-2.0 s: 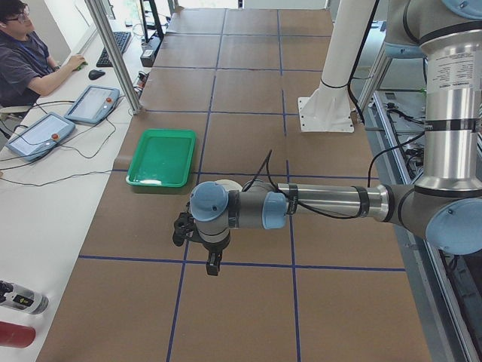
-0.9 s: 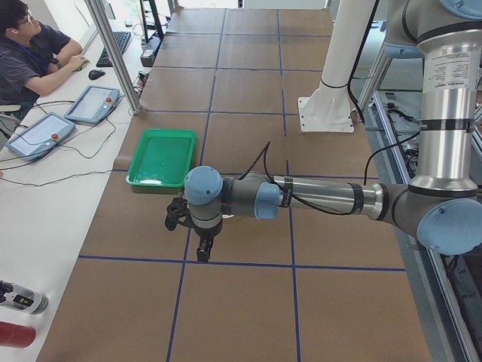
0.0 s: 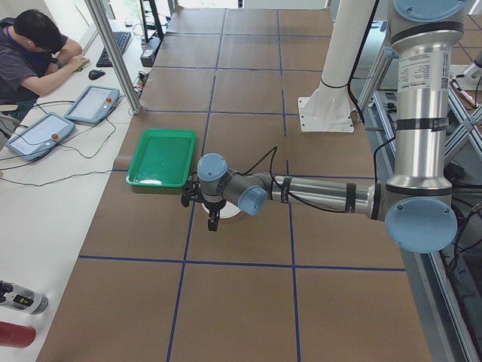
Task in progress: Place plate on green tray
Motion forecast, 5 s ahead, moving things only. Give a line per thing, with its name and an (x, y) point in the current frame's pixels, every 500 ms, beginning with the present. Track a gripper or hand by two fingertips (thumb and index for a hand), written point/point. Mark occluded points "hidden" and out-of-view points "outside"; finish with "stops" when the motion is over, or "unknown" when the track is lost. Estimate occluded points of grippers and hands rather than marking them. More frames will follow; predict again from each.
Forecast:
white plate with utensils: (223, 199) (223, 199) (223, 199) (223, 199) (223, 199) (223, 199) (224, 195) (227, 188) (221, 177) (205, 160) (191, 157)
robot gripper: (212, 231)/(213, 225) (213, 230)/(214, 224) (214, 229)/(215, 224) (215, 228)/(216, 223) (216, 226)/(217, 221) (217, 223)/(217, 219) (217, 221)/(218, 217) (217, 217)/(218, 214) (211, 208)/(212, 205) (196, 192)/(197, 188) (185, 181)/(186, 178)
human hand on the left: (81, 57)/(88, 60) (80, 56)/(87, 59) (79, 55)/(86, 58) (78, 54)/(84, 57) (85, 59)/(92, 62) (92, 64)/(99, 67) stops

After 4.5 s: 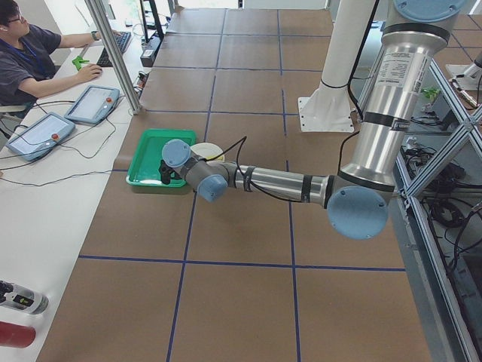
white plate with utensils: (204, 159) (191, 157) (177, 155) (167, 154) stops
robot gripper: (195, 191)/(196, 187) (184, 181)/(185, 177) (173, 170)/(175, 167) (166, 163)/(167, 160) (165, 164)/(167, 159) (168, 166)/(170, 161) (172, 173)/(173, 167) (168, 190)/(170, 185) (184, 227)/(185, 222) (207, 271)/(208, 265) (211, 274)/(212, 269)

